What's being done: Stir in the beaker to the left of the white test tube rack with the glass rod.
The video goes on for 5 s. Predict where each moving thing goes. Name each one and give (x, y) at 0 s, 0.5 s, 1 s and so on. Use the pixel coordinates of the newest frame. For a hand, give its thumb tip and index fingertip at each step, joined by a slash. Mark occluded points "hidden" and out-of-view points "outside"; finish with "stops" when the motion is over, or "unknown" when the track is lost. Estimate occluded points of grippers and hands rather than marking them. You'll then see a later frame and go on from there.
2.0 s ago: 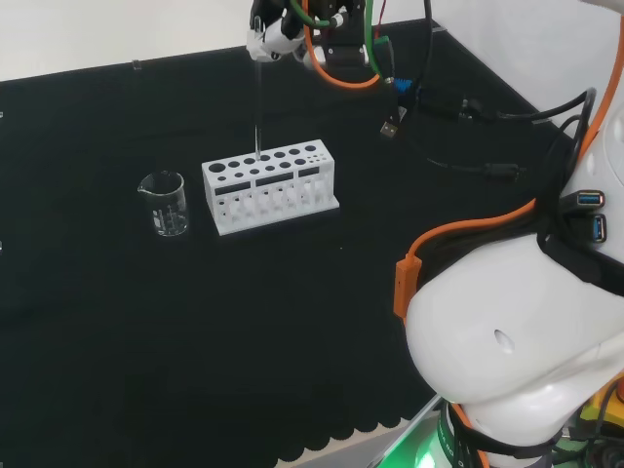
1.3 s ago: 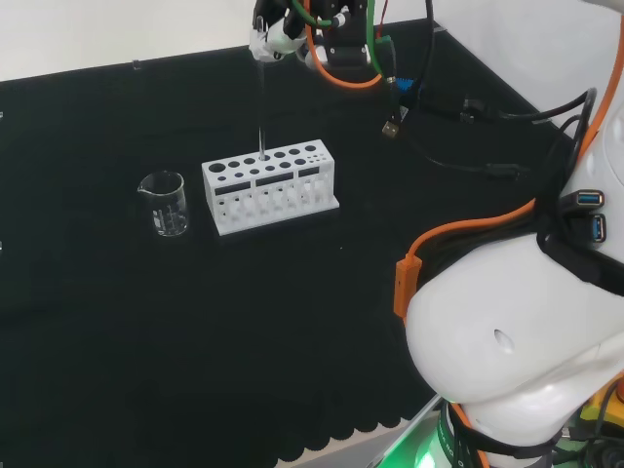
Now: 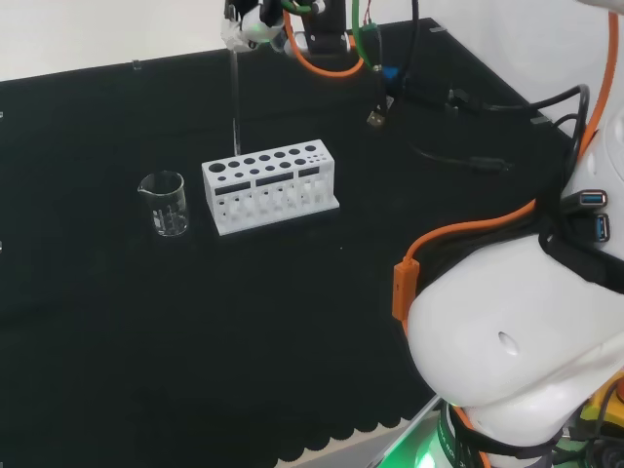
glass rod: (235, 81) (208, 82) (187, 86) (173, 93) (159, 100) (162, 112) (165, 123) (168, 135) (161, 149) (154, 153) (147, 145)
robot hand: (238, 38)/(229, 31) (210, 38)/(201, 31) (187, 41)/(178, 34) (173, 48)/(163, 41) (158, 56)/(148, 49) (161, 67)/(151, 60) (163, 78)/(153, 72) (166, 90)/(156, 83) (157, 106)/(148, 100) (148, 111)/(138, 105) (141, 103)/(131, 96)

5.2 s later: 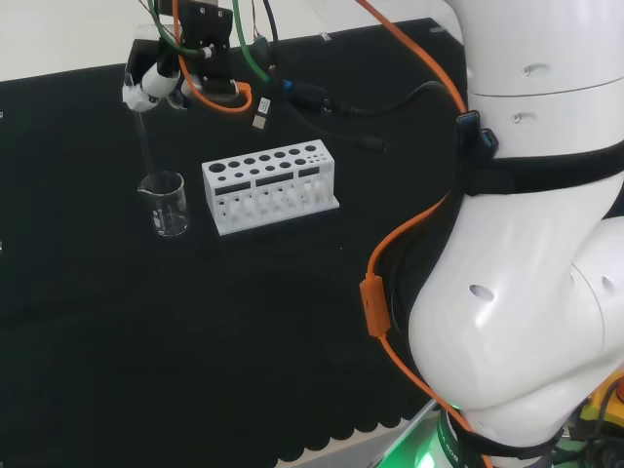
glass rod: (144, 142) (161, 138) (175, 143) (170, 151) (162, 154) (154, 150) (160, 147) (169, 145) (174, 142) (174, 137) (168, 137)
robot hand: (138, 99)/(129, 93) (161, 95)/(151, 88) (179, 99)/(170, 92) (171, 108)/(162, 101) (159, 111)/(150, 104) (151, 107)/(141, 100) (158, 104)/(148, 97) (169, 101)/(159, 94) (175, 98)/(165, 91) (173, 94)/(163, 87) (166, 94)/(156, 87)

